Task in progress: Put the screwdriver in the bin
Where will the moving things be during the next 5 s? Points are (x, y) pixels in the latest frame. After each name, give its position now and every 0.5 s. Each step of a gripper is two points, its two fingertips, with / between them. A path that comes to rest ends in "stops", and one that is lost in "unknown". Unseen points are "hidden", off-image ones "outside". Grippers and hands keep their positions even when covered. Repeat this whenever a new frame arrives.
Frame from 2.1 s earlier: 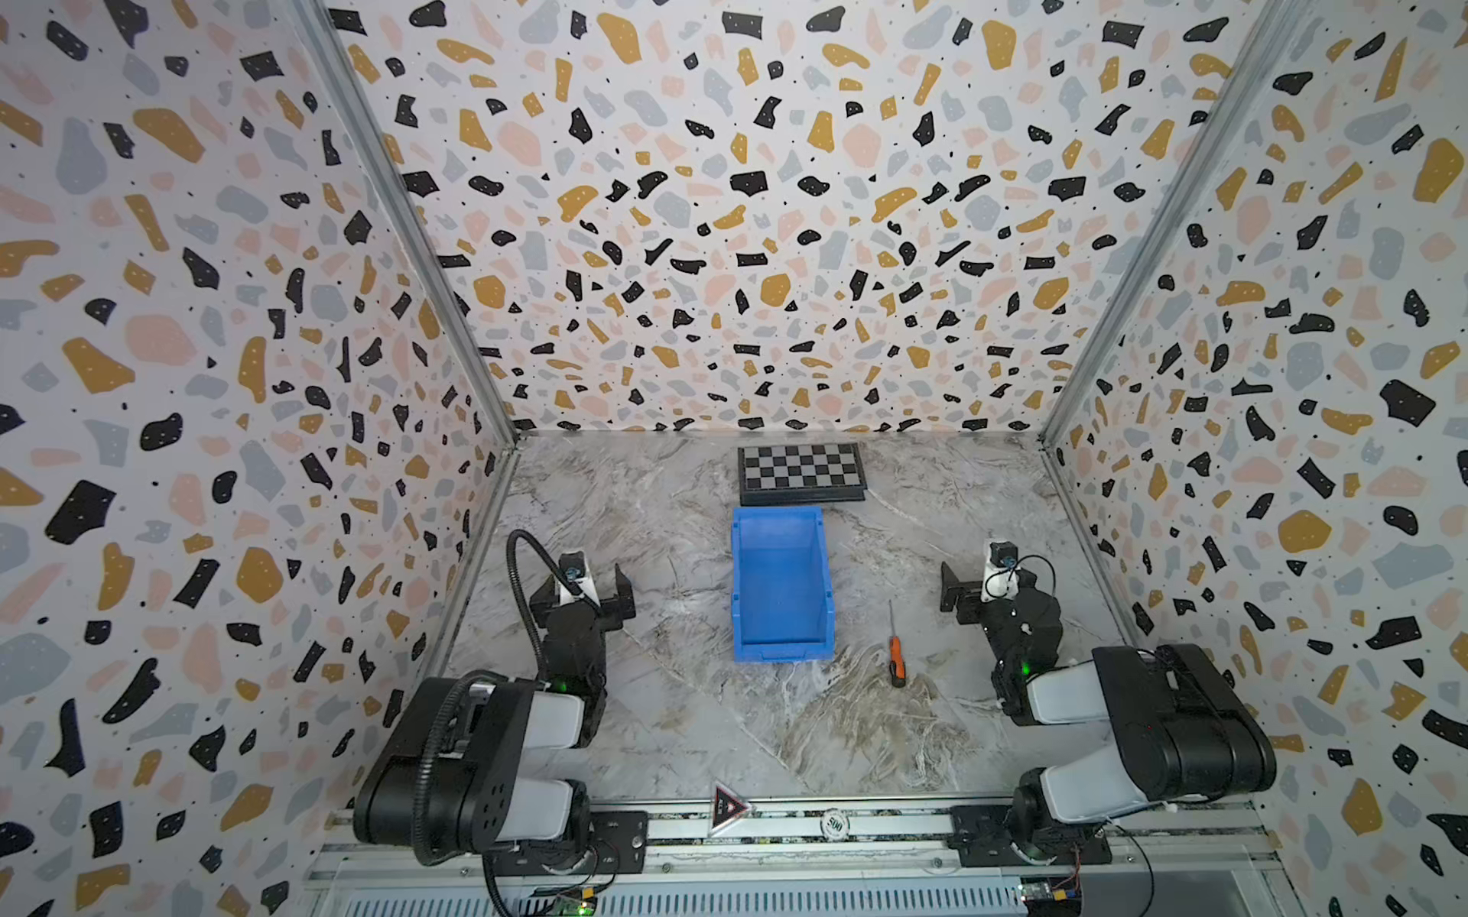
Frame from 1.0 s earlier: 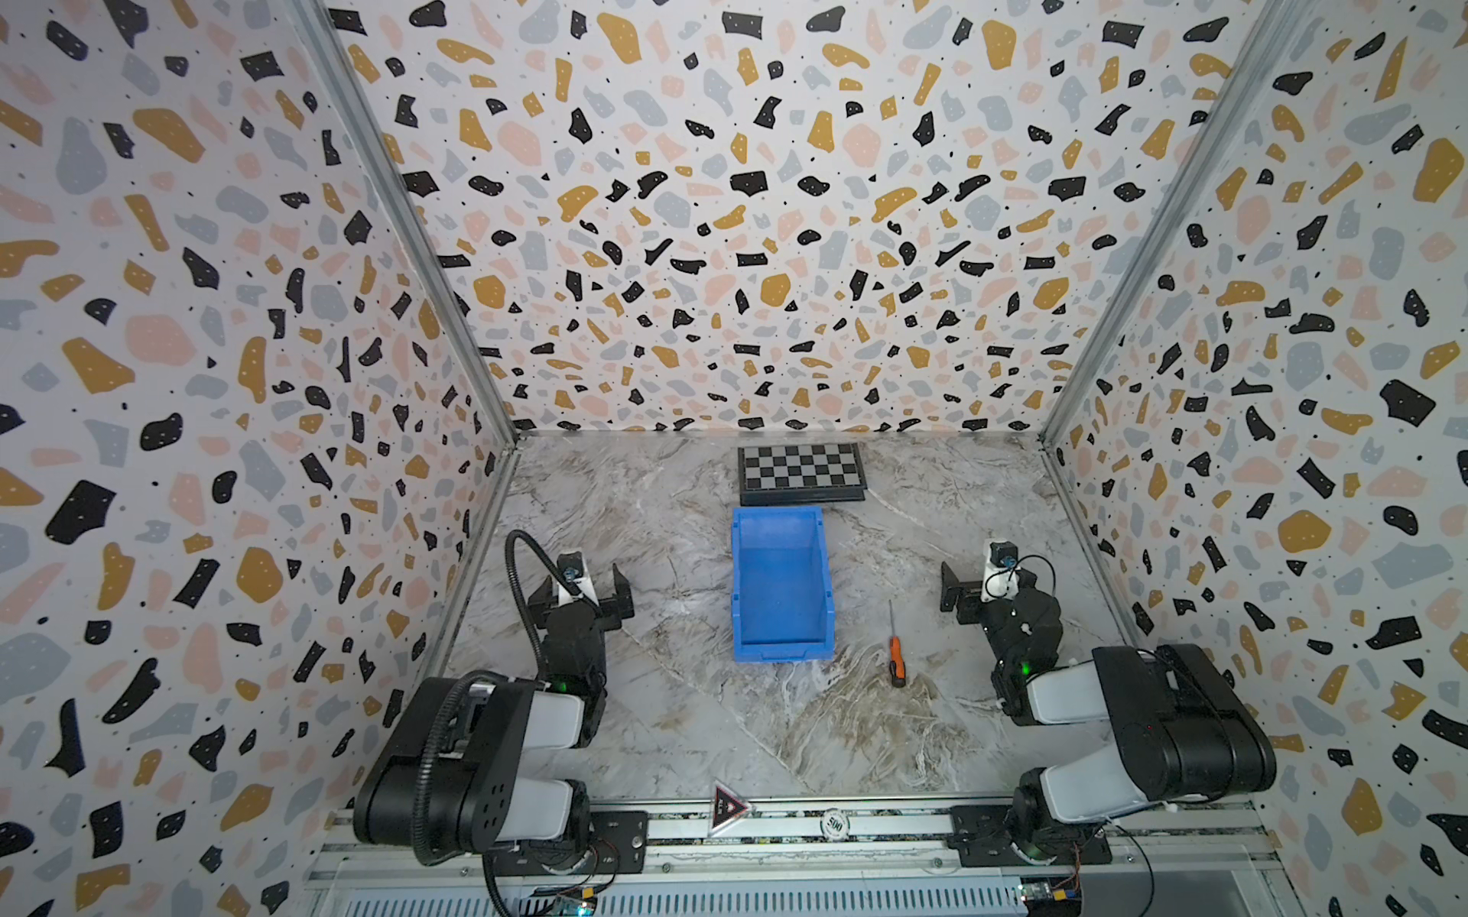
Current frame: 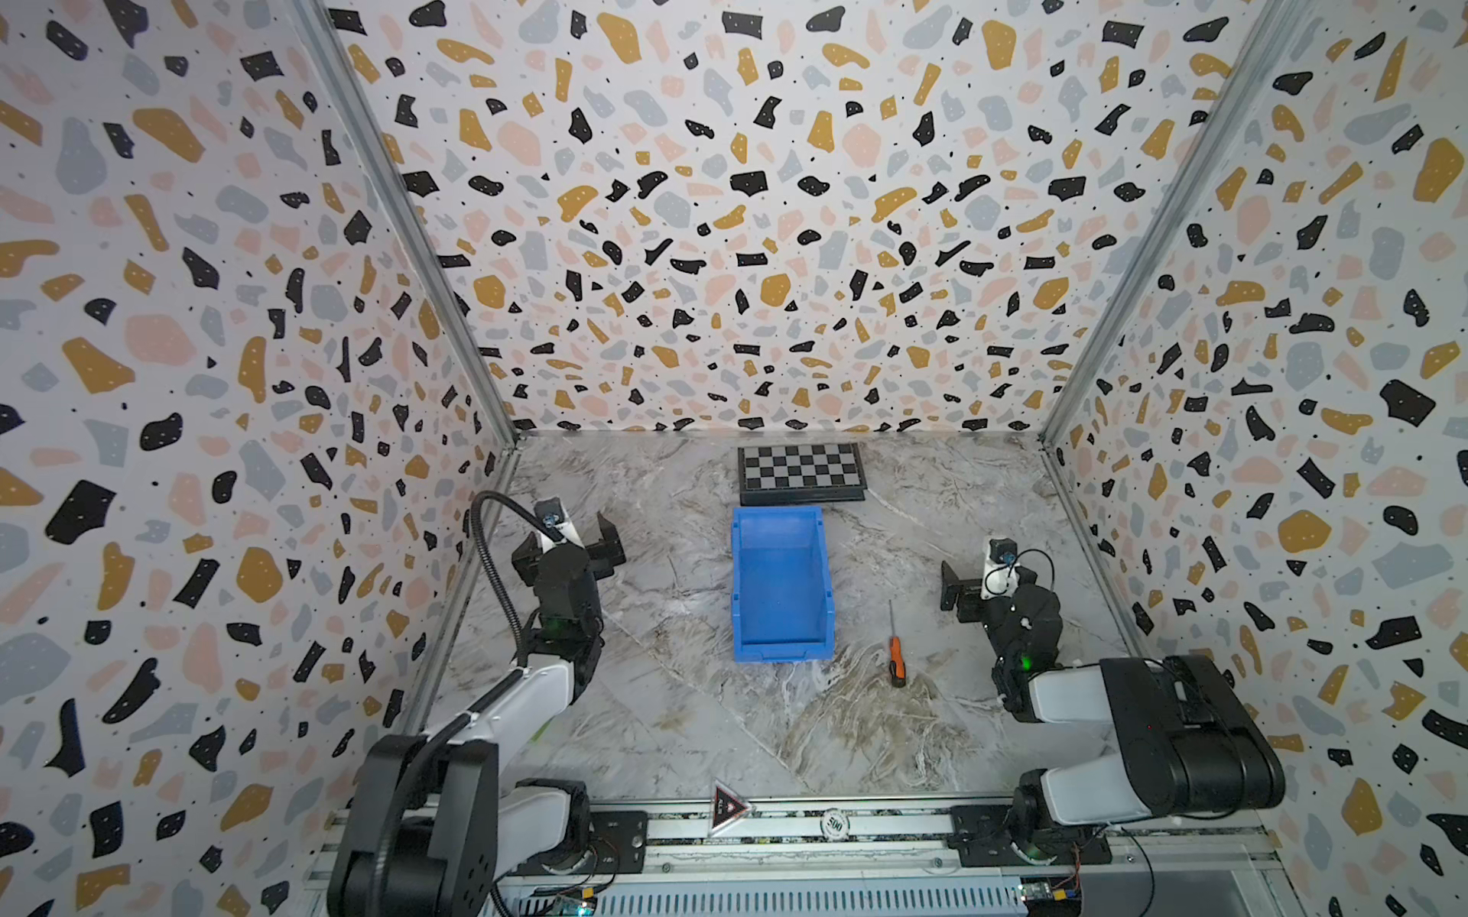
orange and black screwdriver: (897, 653) (897, 653) (897, 653) (897, 653) (897, 653) hidden hidden hidden (875, 579) (817, 523) (784, 552)
left gripper: (532, 527)/(601, 514) (535, 504)/(596, 482) (566, 505)/(614, 488) (579, 507)/(620, 491) stops
right gripper: (945, 562)/(1009, 564) (964, 502)/(1023, 505) (931, 538)/(968, 550) (885, 627)/(902, 644) (884, 666)/(908, 668) (888, 672)/(905, 672) (887, 671)/(901, 671) (884, 662)/(898, 662) (869, 608)/(882, 605) (812, 557)/(826, 555) (780, 582)/(794, 578)

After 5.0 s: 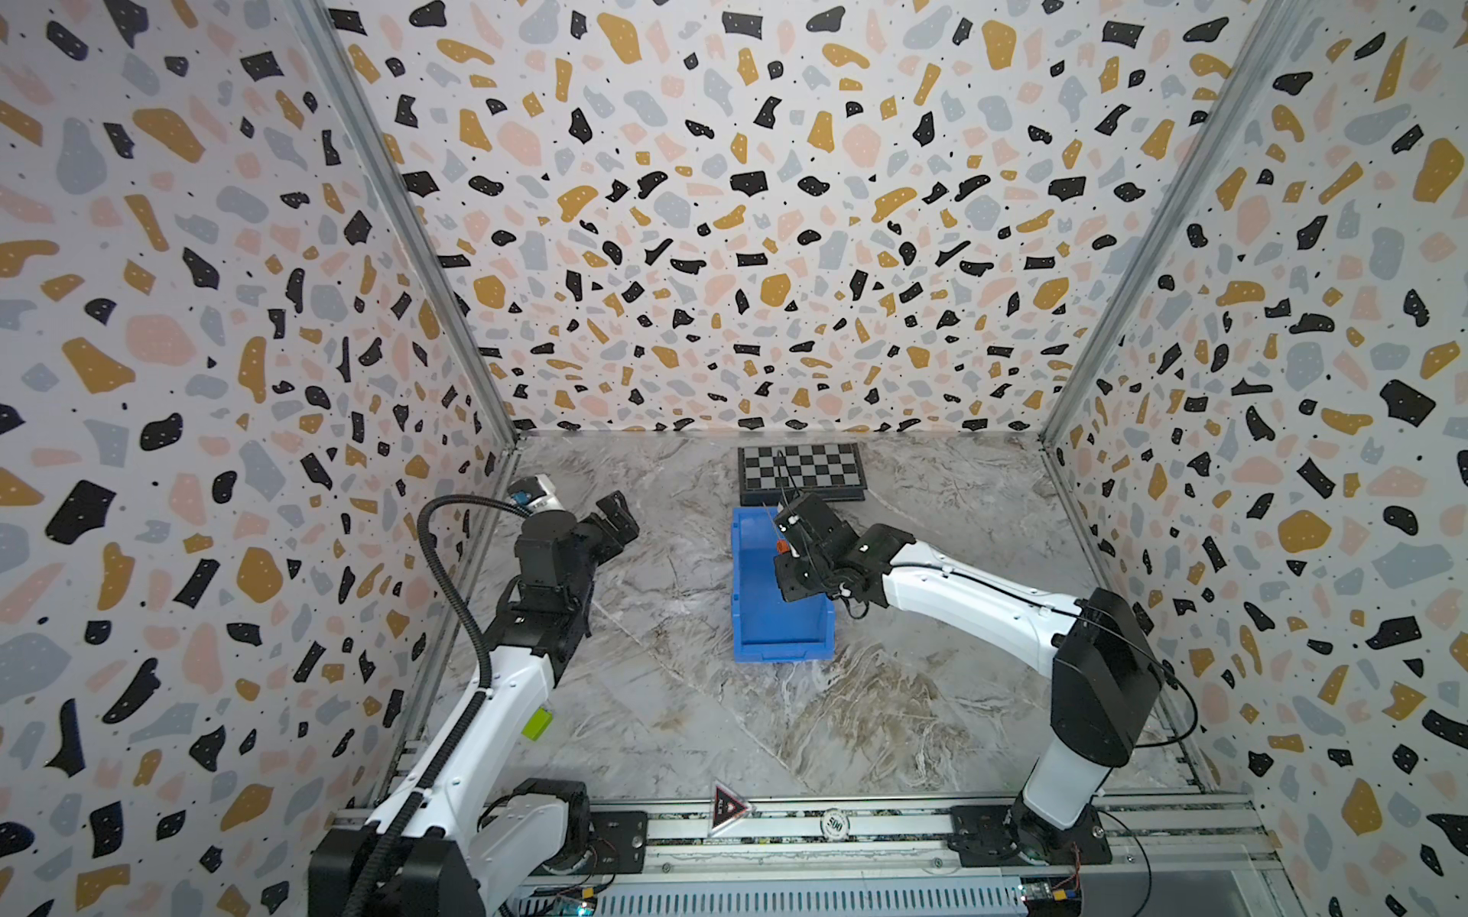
orange and black screwdriver: (784, 552) (773, 587) (771, 594) hidden hidden hidden (773, 605) stops
left gripper: (578, 507)/(617, 491) (578, 507)/(617, 491) (578, 507)/(617, 491) (578, 509)/(617, 493) (578, 509)/(617, 493) (578, 509)/(617, 493) (579, 510)/(618, 494) (578, 509)/(620, 493) (563, 518)/(615, 500) (532, 547)/(599, 525) (530, 575)/(594, 554)
right gripper: (780, 582)/(794, 578) (768, 614)/(782, 610) (768, 619)/(782, 614) (768, 619)/(782, 612) (768, 617)/(783, 609) (764, 617)/(786, 608) (770, 584)/(794, 575) (833, 537)/(855, 530) (909, 513)/(934, 512) (933, 512)/(970, 513) (939, 531)/(986, 535)

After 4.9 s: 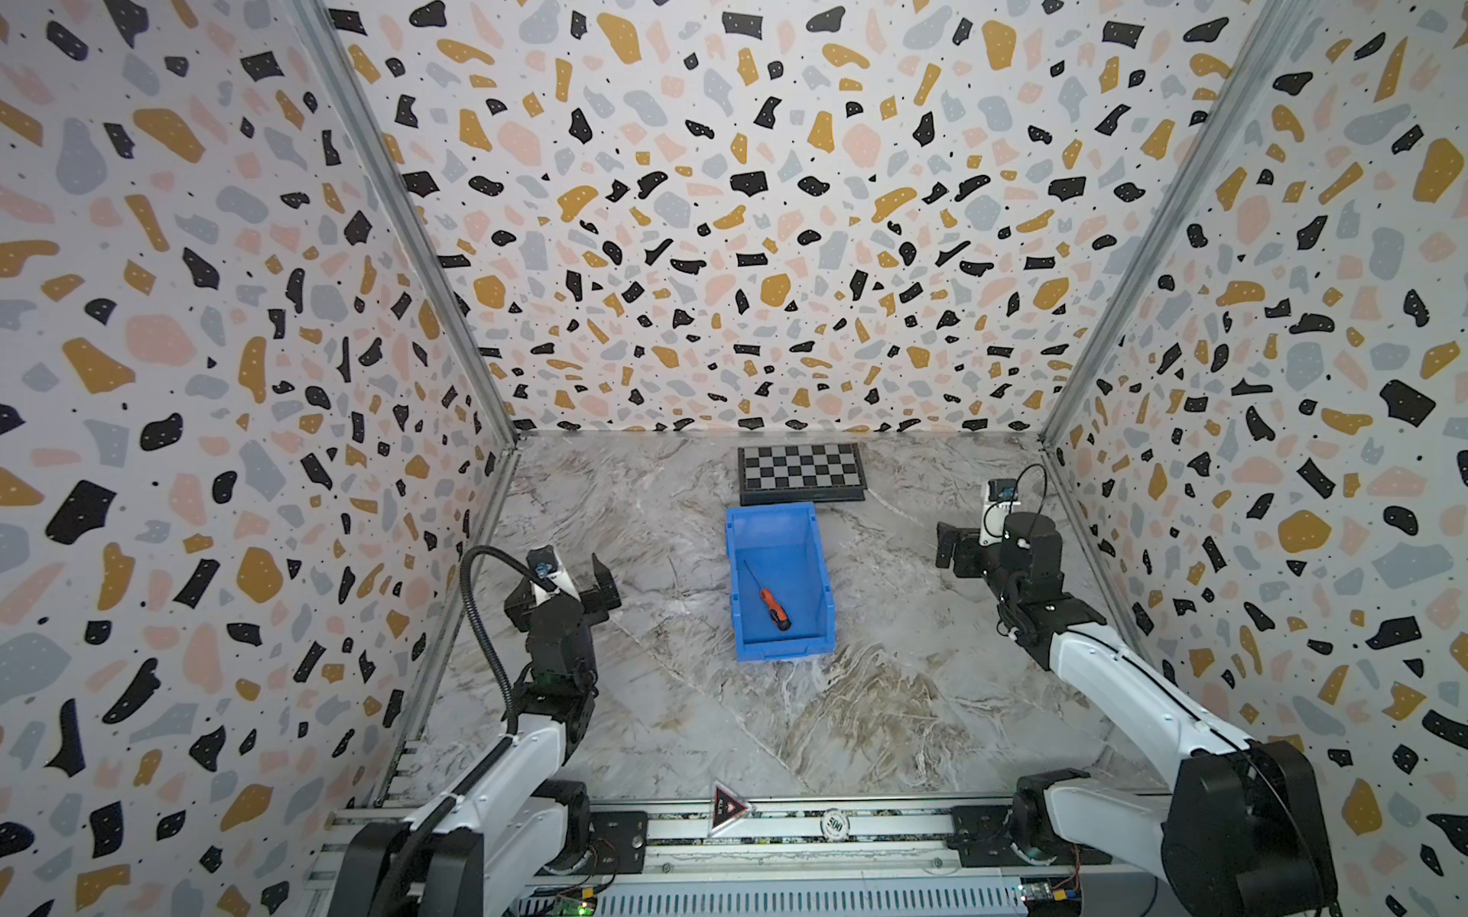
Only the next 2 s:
right gripper: (938, 525)/(984, 530) (942, 553)/(993, 558) (947, 558)/(1005, 565) stops

